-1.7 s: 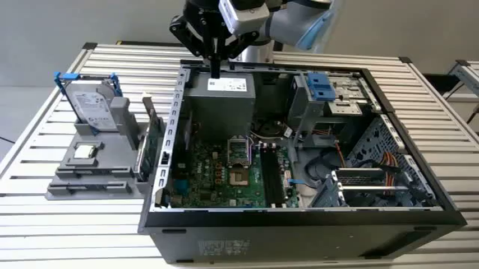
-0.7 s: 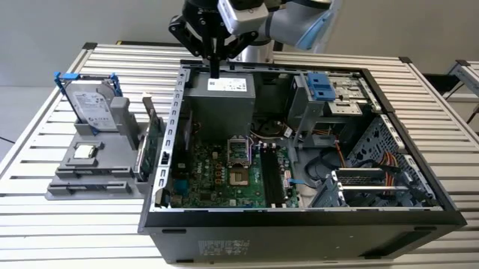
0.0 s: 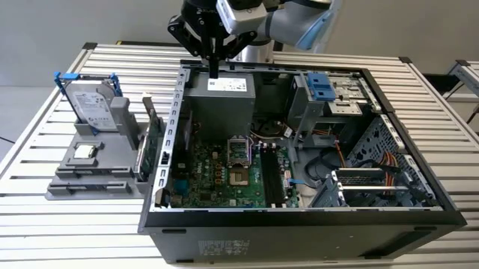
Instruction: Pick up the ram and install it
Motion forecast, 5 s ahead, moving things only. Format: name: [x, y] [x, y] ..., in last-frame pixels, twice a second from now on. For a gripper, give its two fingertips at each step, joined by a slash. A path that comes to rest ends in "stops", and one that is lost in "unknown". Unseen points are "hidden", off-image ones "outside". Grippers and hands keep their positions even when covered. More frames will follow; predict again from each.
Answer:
gripper: [215, 75]/[215, 75] [213, 75]/[213, 75] [209, 75]/[209, 75] [205, 75]/[205, 75] [200, 75]/[200, 75] [196, 75]/[196, 75] [193, 75]/[193, 75] [189, 74]/[189, 74] [185, 74]/[185, 74] [181, 74]/[181, 74] [177, 74]/[177, 74]

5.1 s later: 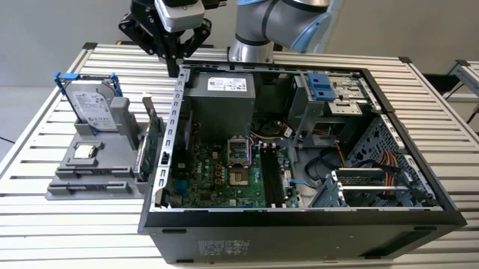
gripper: [176, 74]/[176, 74] [172, 74]/[172, 74] [167, 74]/[167, 74] [163, 74]/[163, 74] [159, 74]/[159, 74] [154, 73]/[154, 73] [150, 73]/[150, 73] [146, 73]/[146, 73] [139, 73]/[139, 73] [134, 73]/[134, 73] [129, 73]/[129, 73]

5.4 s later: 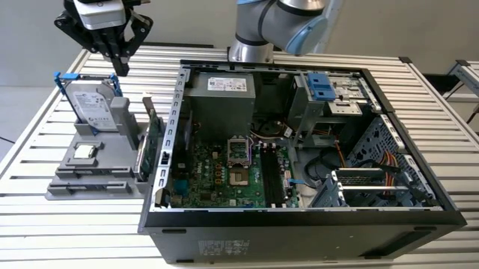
gripper: [125, 73]/[125, 73] [120, 72]/[120, 72] [116, 72]/[116, 72] [111, 72]/[111, 72] [106, 72]/[106, 72] [101, 72]/[101, 72] [97, 72]/[97, 72] [92, 72]/[92, 72] [87, 72]/[87, 72] [82, 71]/[82, 71] [77, 71]/[77, 71]

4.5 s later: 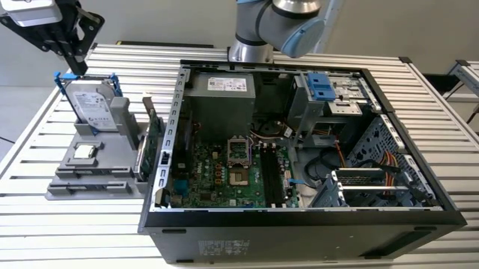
gripper: [82, 71]/[82, 71] [77, 71]/[77, 71] [72, 71]/[72, 71] [69, 71]/[69, 71] [68, 71]/[68, 71] [67, 71]/[67, 71] [67, 71]/[67, 71] [67, 71]/[67, 71] [67, 71]/[67, 71] stops

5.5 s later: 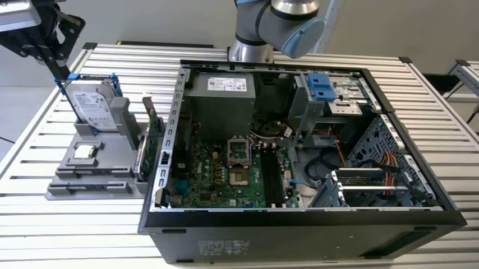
gripper: [64, 76]/[64, 76] [63, 78]/[63, 78] [62, 80]/[62, 80] [61, 81]/[61, 81] [60, 82]/[60, 82] [59, 84]/[59, 84] [58, 85]/[58, 85] [58, 87]/[58, 87] [56, 89]/[56, 89] [55, 91]/[55, 91] [54, 93]/[54, 93]

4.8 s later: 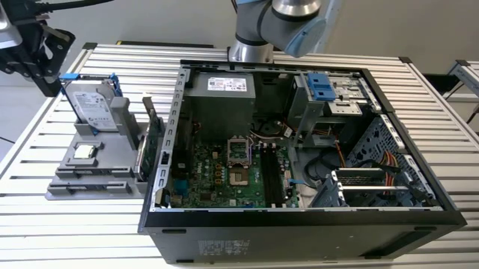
gripper: [54, 92]/[54, 92] [53, 94]/[53, 94] [52, 97]/[52, 97] [50, 99]/[50, 99] [49, 102]/[49, 102] [47, 105]/[47, 105] [46, 108]/[46, 108] [44, 111]/[44, 111] [42, 113]/[42, 113] [41, 116]/[41, 116] [40, 118]/[40, 118]

